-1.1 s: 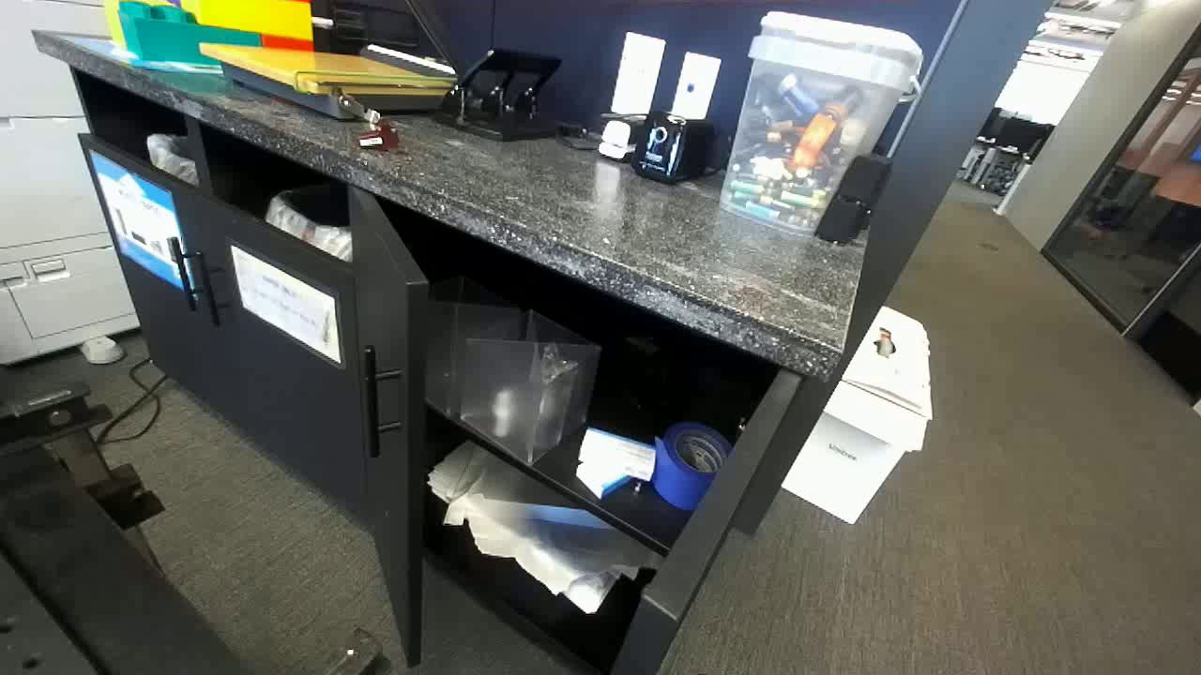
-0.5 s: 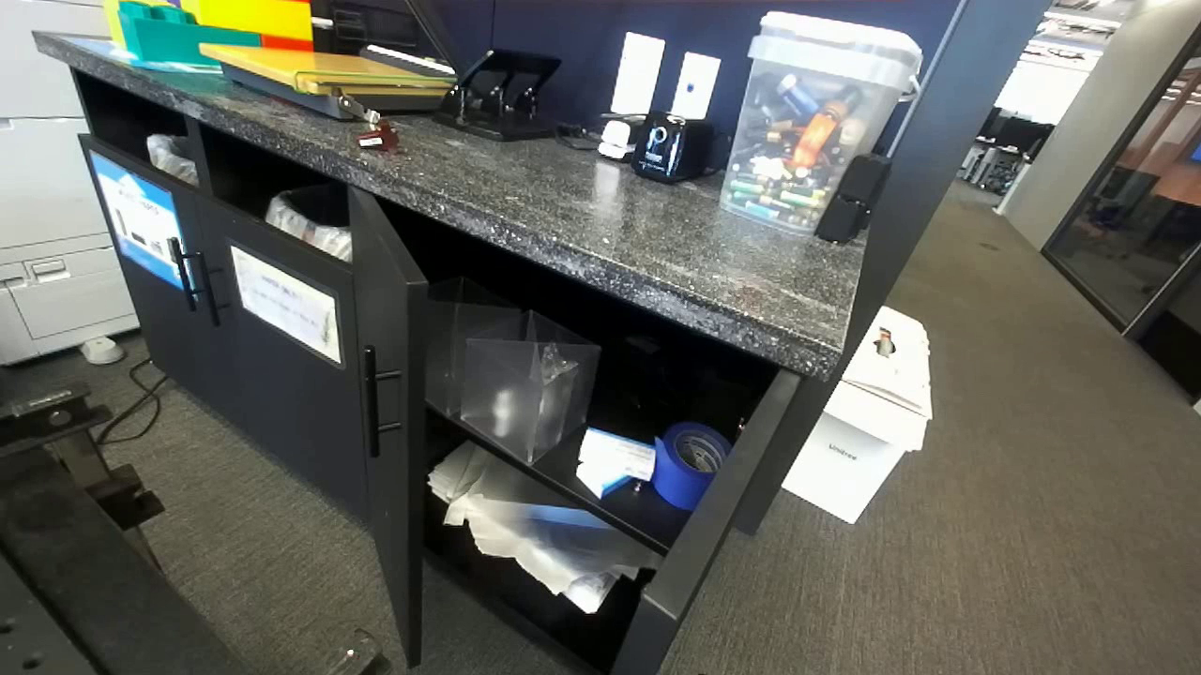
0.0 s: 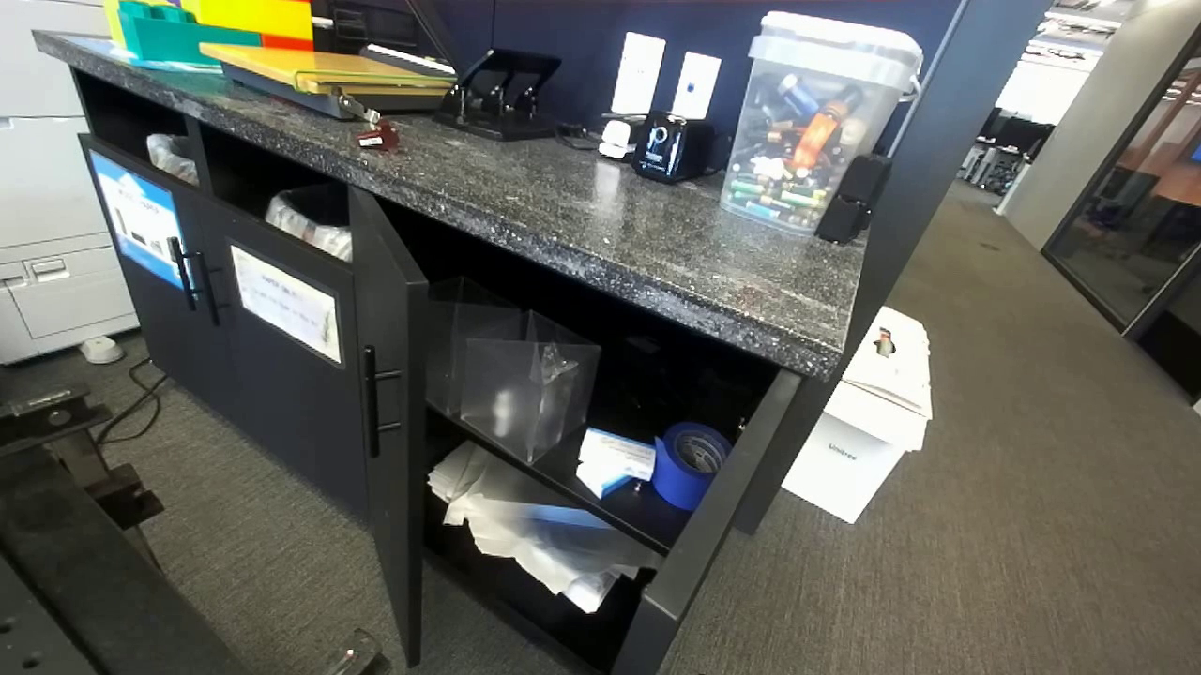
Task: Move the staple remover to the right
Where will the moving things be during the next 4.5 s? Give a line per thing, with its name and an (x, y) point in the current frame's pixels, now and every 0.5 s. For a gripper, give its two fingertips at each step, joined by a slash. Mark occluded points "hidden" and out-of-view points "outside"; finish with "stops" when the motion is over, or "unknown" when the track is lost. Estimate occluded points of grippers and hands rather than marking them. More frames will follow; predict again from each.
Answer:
dark red staple remover: (379, 137) (379, 137) (379, 137) (379, 137) (379, 136) (389, 120) (459, 80) (653, 132) (717, 242) (722, 244)
gripper: outside (347, 1)/outside (366, 109)/(338, 94) (380, 149)/(356, 134) (391, 150)/(370, 139) (393, 137)/(385, 133) (475, 82)/(468, 78) (666, 138)/(658, 133) (731, 250)/(723, 244) (733, 255)/(721, 247)

